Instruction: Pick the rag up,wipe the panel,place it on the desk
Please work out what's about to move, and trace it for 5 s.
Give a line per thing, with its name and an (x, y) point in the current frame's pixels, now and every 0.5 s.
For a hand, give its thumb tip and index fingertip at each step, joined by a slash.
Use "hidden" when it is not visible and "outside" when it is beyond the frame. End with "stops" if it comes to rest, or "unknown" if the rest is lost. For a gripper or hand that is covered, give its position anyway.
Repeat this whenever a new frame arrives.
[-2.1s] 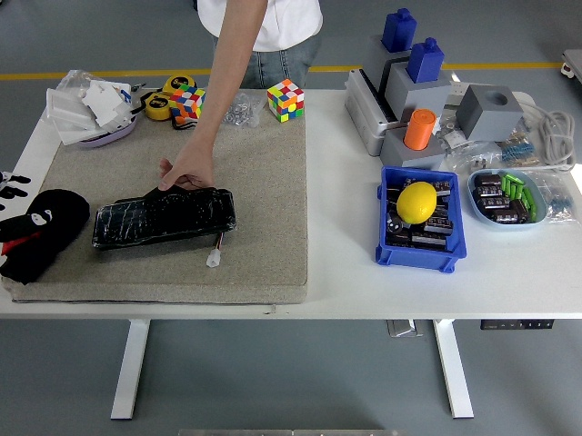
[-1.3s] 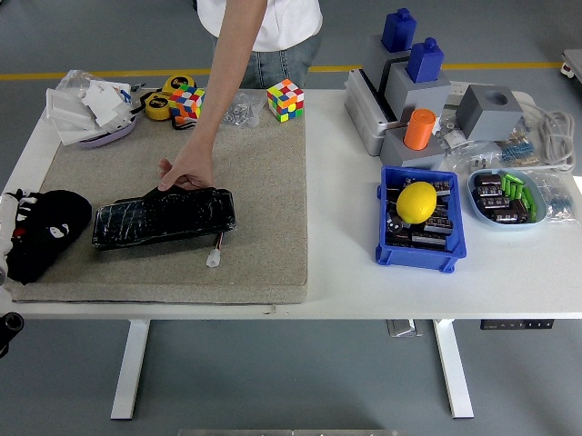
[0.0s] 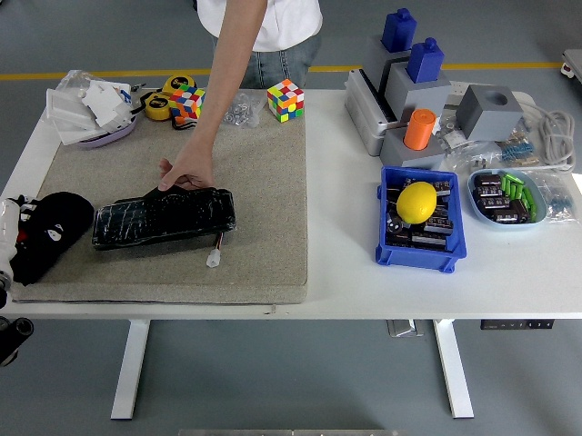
black and red rag: (49, 235) (51, 238) (48, 222) (69, 209) (98, 215) (134, 215) (163, 214) (186, 216) (193, 215) (183, 213) (149, 213)
left hand (white and black robot hand): (62, 229)/(45, 208) (63, 229)/(45, 209) (61, 213)/(44, 192) (82, 200)/(64, 178) (111, 207)/(97, 183) (148, 208)/(136, 182) (176, 209)/(166, 180) (199, 211)/(192, 182) (207, 210)/(200, 180) (198, 208)/(190, 178) (162, 207)/(153, 178)

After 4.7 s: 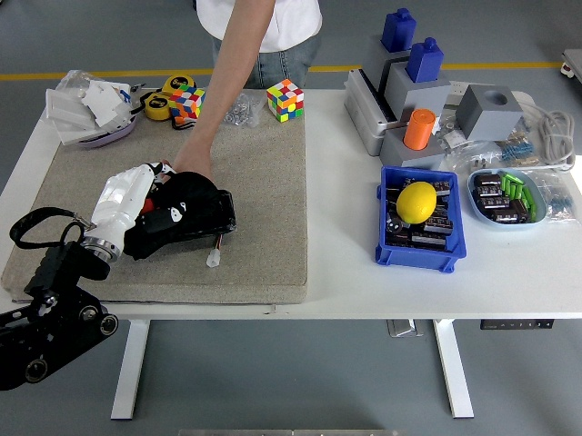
black and red rag: (170, 213) (135, 213) (103, 211) (94, 211) (122, 212) (156, 212) (182, 214) (199, 219) (157, 220) (128, 222) (100, 221)
left hand (white and black robot hand): (184, 207)/(176, 177) (148, 207)/(137, 178) (115, 204)/(102, 177) (107, 204)/(93, 177) (134, 205)/(121, 177) (169, 205)/(159, 177) (194, 209)/(187, 179) (212, 214)/(206, 183) (170, 216)/(161, 186) (141, 217)/(129, 188) (111, 215)/(98, 187)

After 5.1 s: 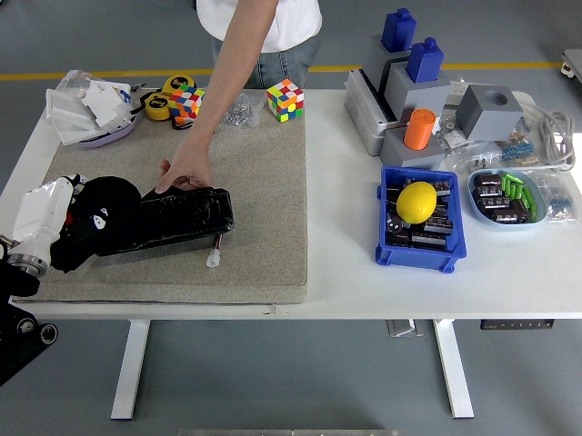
black and red rag: (95, 221) (92, 223) (144, 221) (175, 220) (192, 219) (185, 222) (161, 224) (136, 221) (109, 219) (75, 213) (43, 201)
left hand (white and black robot hand): (105, 214)/(92, 187) (103, 215)/(89, 188) (156, 215)/(145, 186) (187, 216)/(180, 185) (205, 215)/(199, 184) (199, 218)/(192, 187) (175, 220)/(166, 190) (147, 215)/(137, 187) (121, 213)/(108, 185) (87, 206)/(72, 180) (54, 194)/(37, 171)

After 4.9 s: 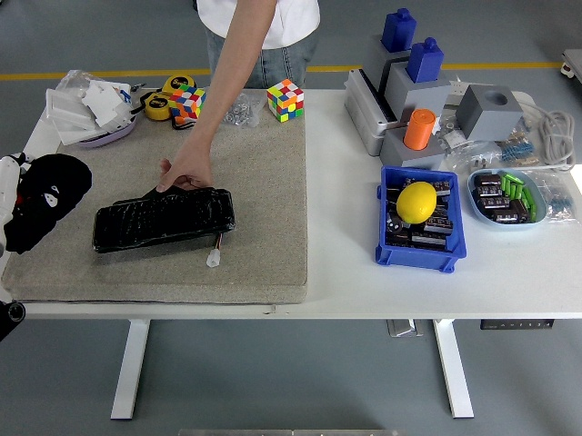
black and red rag: (46, 199) (32, 212) (39, 217) (52, 223) (56, 227) stops
left hand (white and black robot hand): (57, 192)/(40, 168) (41, 203)/(23, 181) (49, 209)/(30, 187) (60, 214)/(46, 189) (58, 204)/(38, 177) (57, 188)/(28, 162) (54, 154)/(15, 135) (49, 134)/(11, 115) (55, 137)/(19, 117) (53, 127)/(15, 104) (45, 118)/(7, 95)

